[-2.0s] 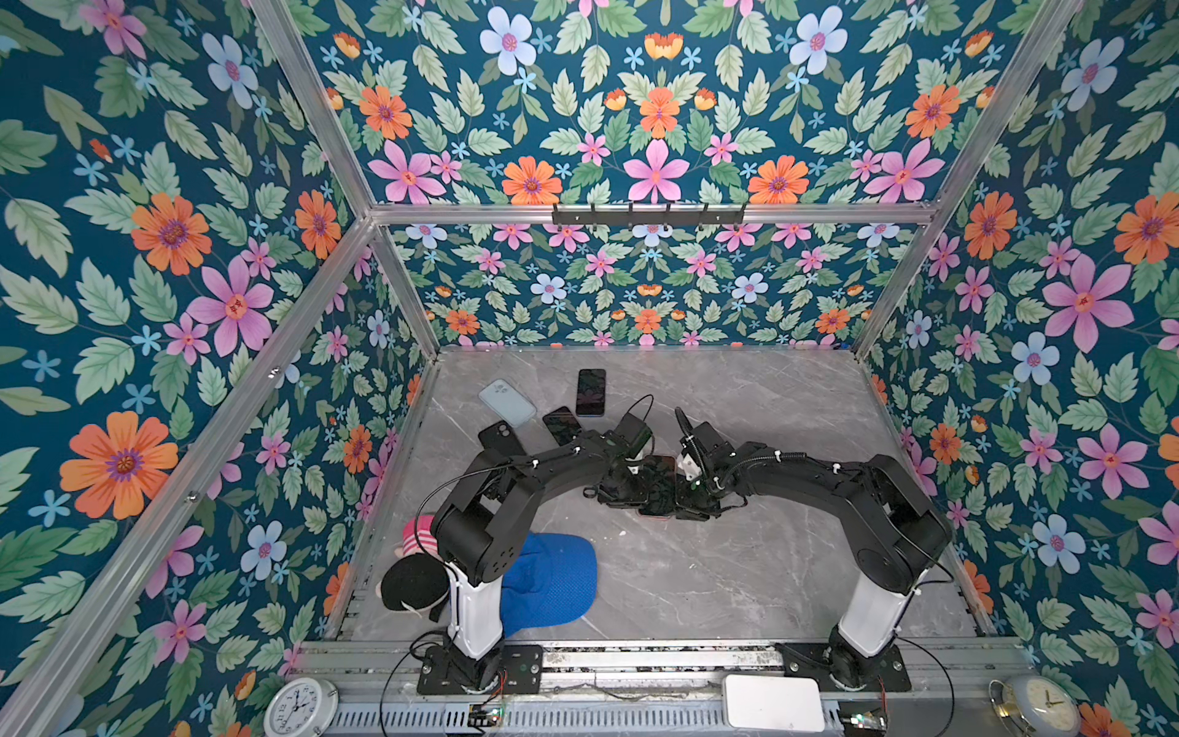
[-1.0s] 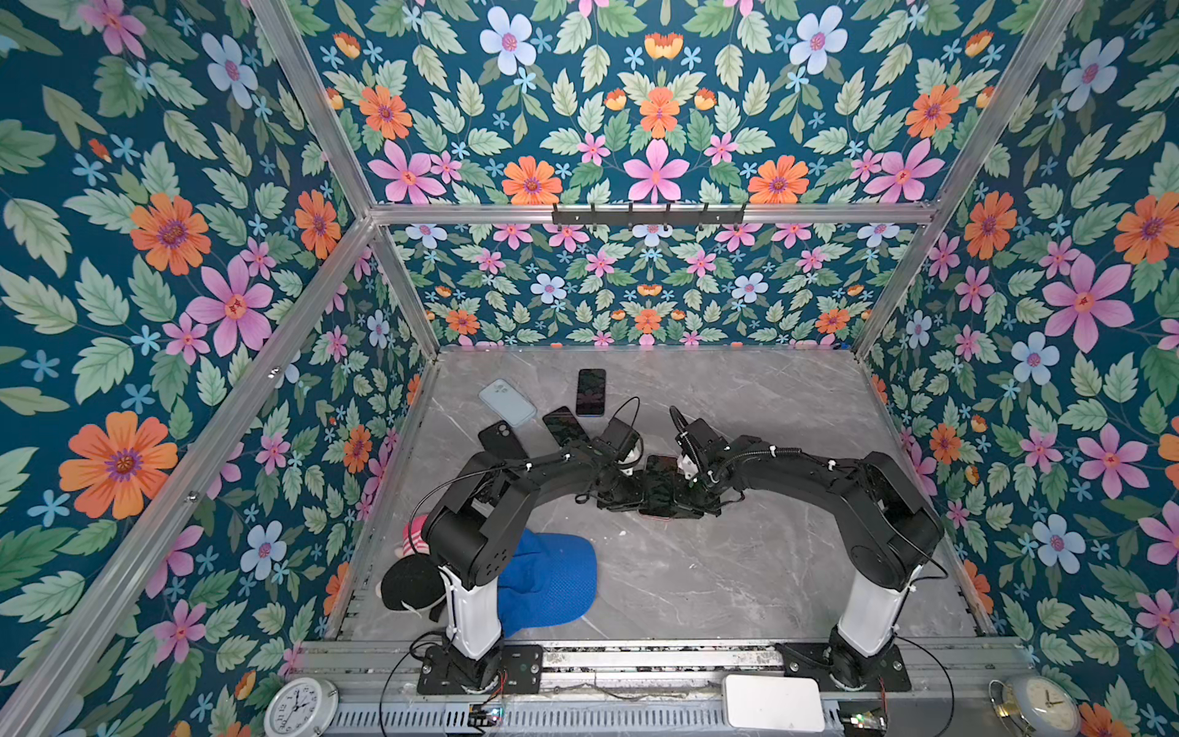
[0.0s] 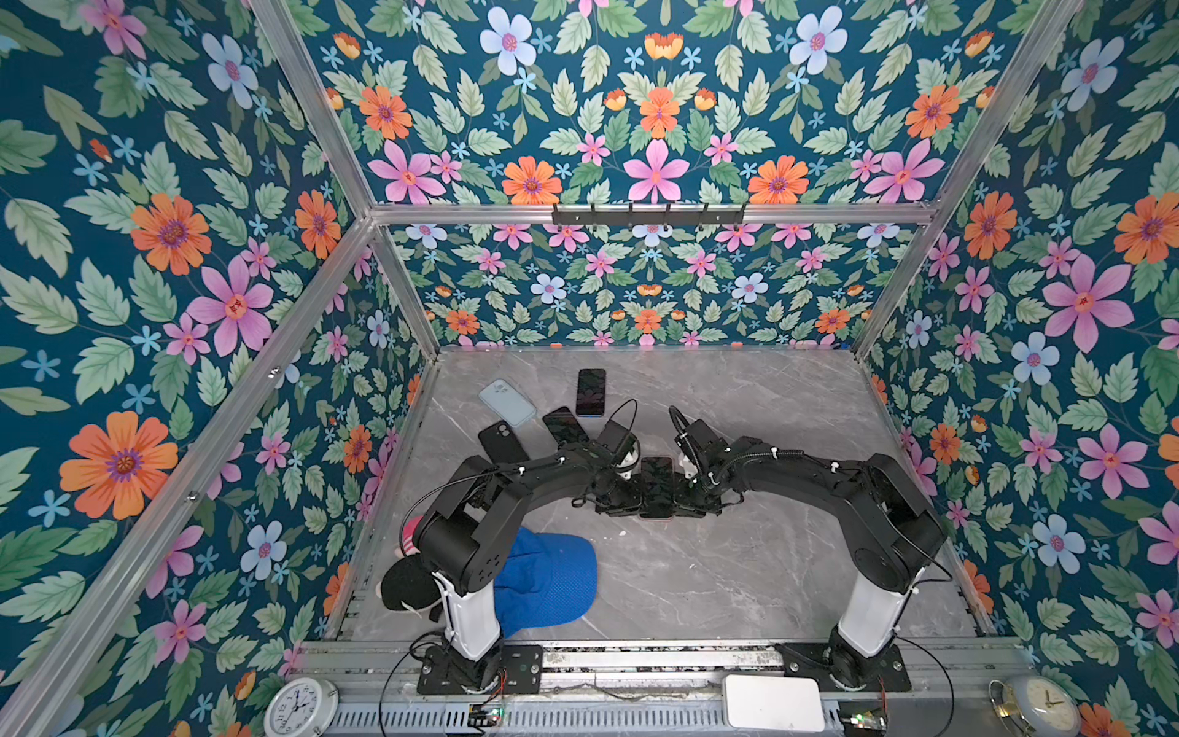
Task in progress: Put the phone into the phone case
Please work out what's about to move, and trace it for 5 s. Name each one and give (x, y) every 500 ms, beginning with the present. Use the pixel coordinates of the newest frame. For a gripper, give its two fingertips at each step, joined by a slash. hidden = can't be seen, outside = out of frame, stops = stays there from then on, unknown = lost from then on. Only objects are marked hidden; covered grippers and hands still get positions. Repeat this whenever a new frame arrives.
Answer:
robot's left gripper: (638, 512)/(650, 510) (638, 514)/(649, 511) (638, 513)/(649, 511) (635, 514)/(647, 512) (639, 517)/(650, 515) (640, 517)/(647, 516) (631, 498)/(645, 495) (633, 472)/(651, 469) (643, 471)/(654, 469) stops
robot's right gripper: (671, 512)/(675, 513) (670, 514)/(670, 514) (669, 513)/(670, 513) (673, 507)/(683, 509) (665, 512)/(675, 515) (669, 513)/(673, 514) (666, 489)/(675, 491) (670, 464)/(682, 467) stops

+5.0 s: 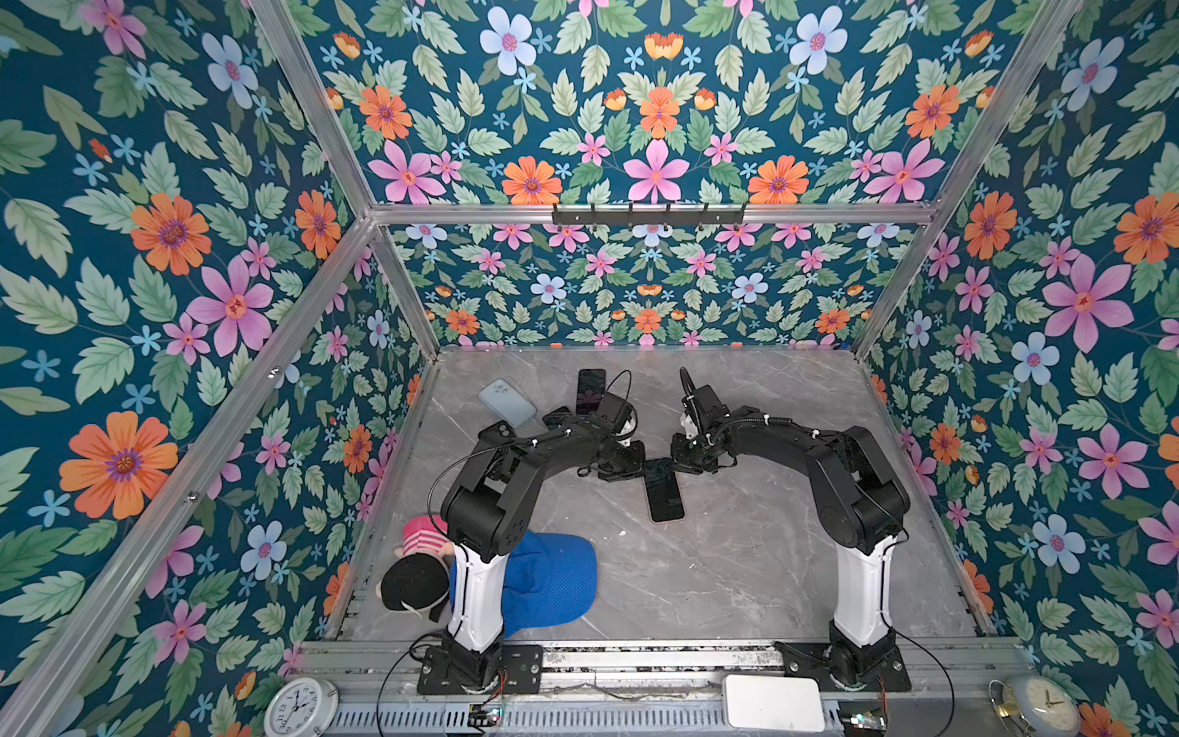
black phone in case: (663, 490) (665, 491) (667, 491) (669, 492) (669, 492) (669, 492) (669, 492) (693, 460) (717, 428) (731, 410) (731, 411)
robot's left gripper: (645, 475)/(647, 475) (638, 472)/(648, 470) (613, 477)/(637, 471) (600, 483)/(632, 474) (594, 482)/(626, 473) (595, 484)/(626, 474) (595, 482)/(627, 472) (599, 461)/(630, 451) (593, 441)/(624, 430) (585, 436)/(615, 424) (579, 440)/(610, 427)
robot's right gripper: (670, 468)/(673, 469) (662, 474)/(685, 477) (659, 494)/(688, 490) (652, 490)/(686, 482) (649, 492)/(686, 483) (650, 492)/(682, 484) (653, 490)/(683, 482) (694, 426)/(724, 424) (720, 400)/(749, 400) stops

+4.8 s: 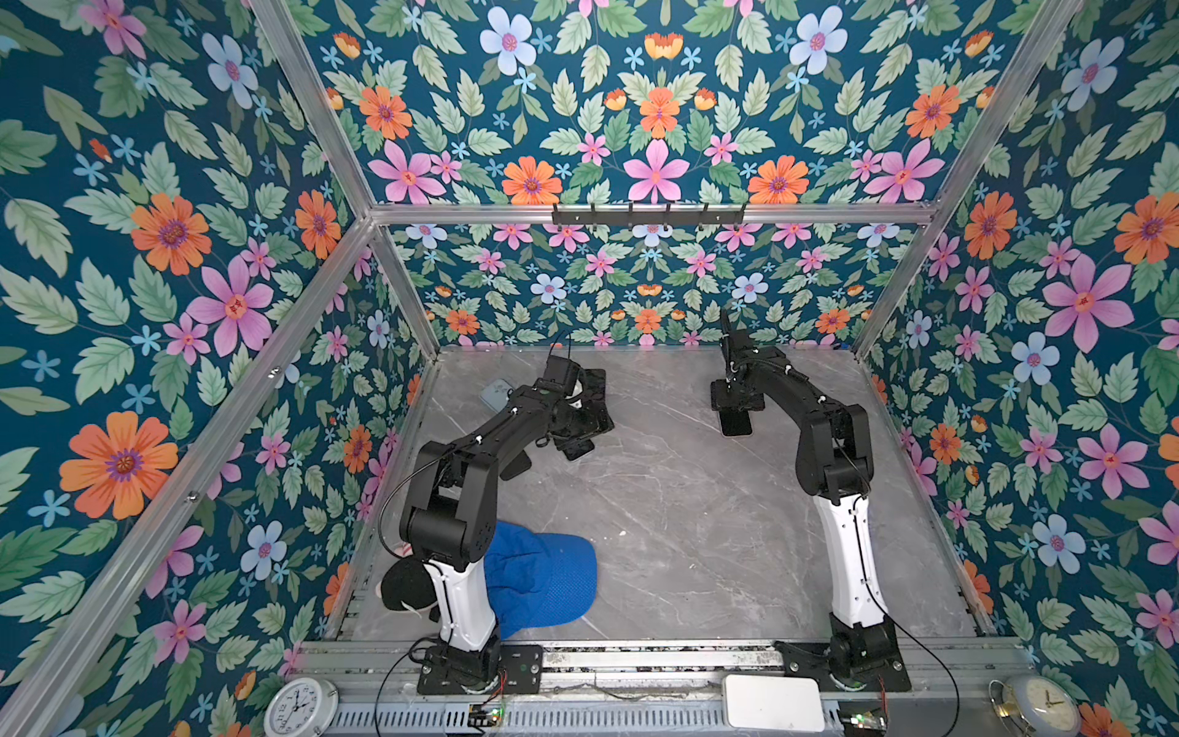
robot's left gripper: (583, 439)/(613, 426) (570, 439)/(602, 427) (527, 451)/(555, 436) (477, 479)/(501, 458) (476, 483)/(498, 461) (476, 480)/(498, 458) (478, 474)/(498, 455) (483, 463)/(496, 452) (494, 453)/(496, 452) (498, 459)/(498, 459) (504, 466)/(504, 466)
robot's right gripper: (719, 406)/(747, 406) (717, 403)/(751, 402) (680, 420)/(714, 417) (586, 438)/(616, 423) (569, 450)/(598, 429) (562, 456)/(591, 433) (567, 452)/(590, 436) (581, 462)/(601, 449) (581, 463)/(606, 448) (564, 454)/(594, 434) (562, 451)/(587, 435)

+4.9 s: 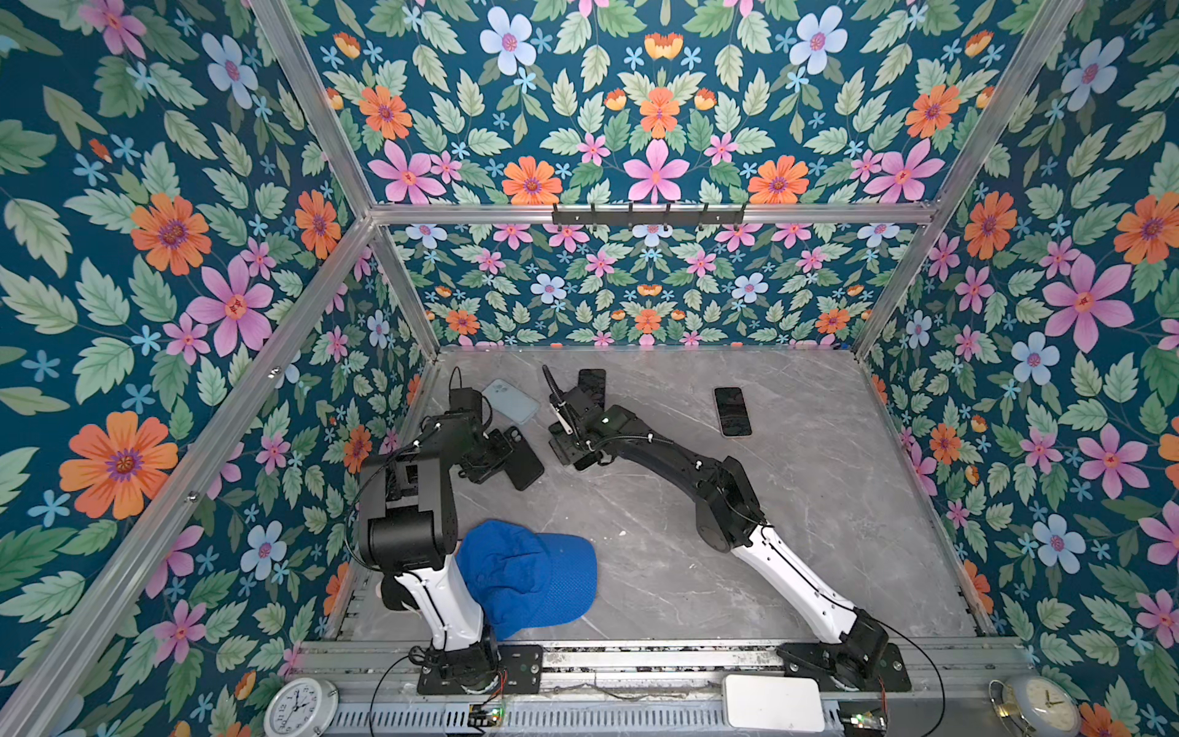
black phone: (575, 442) (591, 455) (650, 483) (673, 497) (668, 494) (663, 492) (660, 490) (660, 488) (658, 488) (660, 483) (660, 462)
black phone case: (518, 459) (525, 459) (565, 463) (594, 470) stops
robot's left gripper: (504, 466)/(504, 466) (512, 467)/(512, 467) (552, 472)/(552, 472) (580, 480)/(588, 475) (595, 475)/(609, 466) (618, 466)/(626, 460) (630, 465)/(637, 459) (635, 464)/(638, 460) (635, 465)/(637, 463) (636, 457)/(637, 456) (634, 443)/(635, 441)
robot's right gripper: (561, 451)/(588, 433) (579, 460)/(602, 446) (636, 488)/(661, 473) (661, 501)/(687, 488) (656, 497)/(683, 486) (648, 492)/(673, 483) (645, 490)/(671, 482) (643, 489)/(668, 480) (641, 489)/(667, 480) (641, 490)/(677, 476) (679, 467)/(707, 477)

